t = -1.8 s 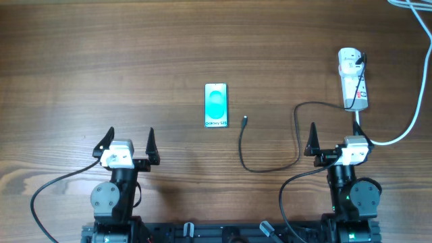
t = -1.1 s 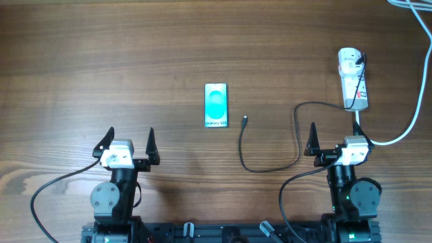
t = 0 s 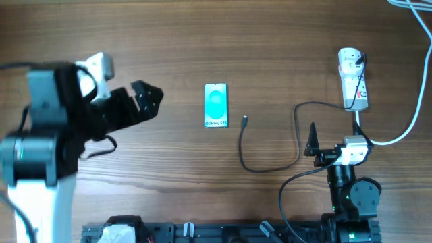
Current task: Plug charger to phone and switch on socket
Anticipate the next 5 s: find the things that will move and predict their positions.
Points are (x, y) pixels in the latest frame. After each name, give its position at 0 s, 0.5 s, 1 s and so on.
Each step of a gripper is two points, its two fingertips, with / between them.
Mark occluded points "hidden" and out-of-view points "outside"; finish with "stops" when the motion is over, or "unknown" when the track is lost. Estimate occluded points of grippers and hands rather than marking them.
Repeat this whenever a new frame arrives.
Galaxy phone with blue screen: (216, 105) (216, 105) (216, 105) (216, 105) (216, 105) (216, 105) (221, 98) (230, 85) (207, 62) (207, 64) (211, 65)
robot's left gripper: (127, 106)/(161, 94) (173, 106)/(209, 101) (194, 88)/(226, 84) (200, 96)/(231, 94) (203, 105)/(233, 104) (203, 106)/(229, 105) (206, 107)/(226, 106) (224, 93)/(240, 79) (203, 70)/(202, 45) (207, 73)/(207, 48) (212, 75)/(213, 51)

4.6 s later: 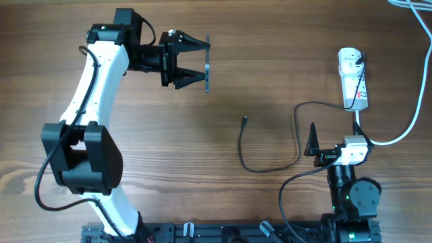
robot's right gripper: (313, 124)/(352, 122) (313, 124)/(352, 122) (313, 124)/(352, 122) (311, 124)/(350, 122) (298, 136)/(320, 119) (288, 124)/(313, 119) (199, 111)/(242, 96) (193, 77)/(229, 76) (202, 68)/(218, 68) (206, 67)/(213, 67) (209, 60)/(210, 60)

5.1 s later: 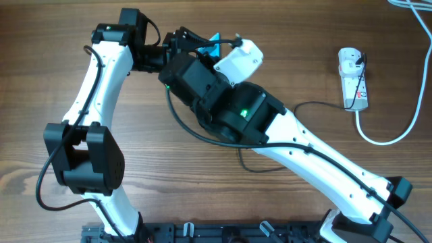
Galaxy phone with blue screen: (209, 62) (217, 68) (214, 68) (196, 72) (157, 84) (157, 84) (157, 84) (177, 77) (211, 67) (231, 58) (232, 55)
black charger cable: (296, 126) (296, 126) (296, 126) (296, 126) (296, 126) (296, 126) (296, 126) (293, 124) (289, 122) (286, 118) (284, 116)
robot's left gripper: (212, 78)/(212, 45) (212, 66)/(212, 58) (212, 62)/(212, 62) (196, 73)/(197, 73) (159, 91)/(159, 91) (158, 91)/(158, 91) (158, 91)/(158, 91) (158, 91)/(158, 90) (197, 56)/(197, 56) (229, 59)/(229, 59) (230, 55)/(230, 55)
robot's right gripper: (211, 59)/(212, 60) (218, 65)/(218, 67) (230, 46)/(251, 85) (248, 103)/(290, 106) (237, 109)/(264, 111) (237, 122)/(258, 124) (241, 128)/(249, 129) (242, 128)/(244, 128) (235, 115)/(236, 115) (234, 109)/(234, 109) (231, 106)/(231, 106)

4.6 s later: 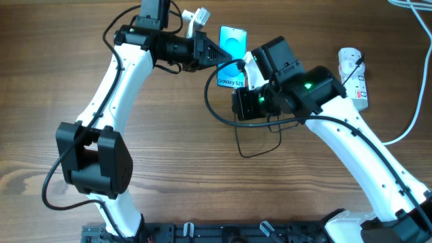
Galaxy phone with blue screen: (232, 57) (232, 55) (233, 54) (233, 53) (233, 53) (233, 53) (231, 53) (227, 54) (223, 55) (219, 63) (222, 72)
black charger cable: (286, 117) (284, 116) (283, 115) (282, 115) (282, 115) (282, 115) (281, 115) (280, 115) (280, 115) (277, 117) (275, 119)
robot's left gripper: (229, 58)/(229, 58) (230, 55)/(230, 55) (230, 55)/(230, 55) (230, 55)/(231, 55) (231, 55)/(231, 55) (231, 55)/(231, 55) (228, 58)/(228, 58) (226, 58)/(227, 57) (221, 58)/(221, 57) (223, 68)/(223, 68) (220, 75)/(220, 76)
robot's right gripper: (235, 108)/(235, 108) (231, 105)/(231, 105) (232, 102)/(232, 102) (231, 104)/(231, 104) (231, 103)/(231, 103) (230, 103)/(231, 103) (229, 101)/(229, 101) (227, 99)/(227, 99) (223, 96)/(223, 96) (220, 87)/(245, 88) (262, 94)/(296, 104)

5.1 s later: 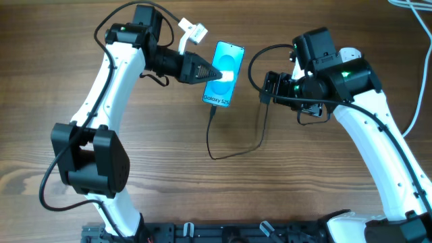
Galaxy phone with blue screen: (223, 74) (222, 81) (220, 87) (219, 93) stops
robot's left gripper: (220, 75)/(220, 75) (222, 79)/(222, 79) (220, 89)/(220, 89) (210, 95)/(219, 94) (181, 86)/(208, 81) (163, 62)/(197, 54) stops
robot's right gripper: (262, 94)/(296, 104) (261, 92)/(295, 102) (261, 92)/(295, 102) (261, 93)/(295, 103) (285, 95)/(321, 107) (386, 67)/(413, 91) (367, 77)/(394, 95) (364, 75)/(389, 94) (362, 77)/(386, 96) (360, 82)/(389, 104) (327, 94)/(367, 107)

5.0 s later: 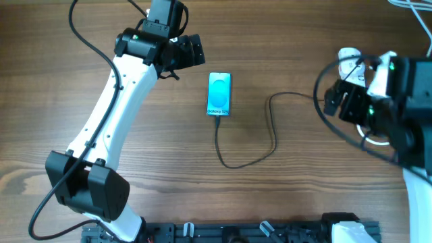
robot's right gripper: (327, 94)/(367, 107) (337, 131)/(379, 143) (326, 157)/(365, 167) (322, 150)/(362, 152) (303, 136)/(343, 120) (298, 130)/(336, 116) (301, 128)/(337, 121) (297, 130)/(331, 125) (302, 128)/(340, 120) (305, 126)/(342, 121) (306, 126)/(343, 121)

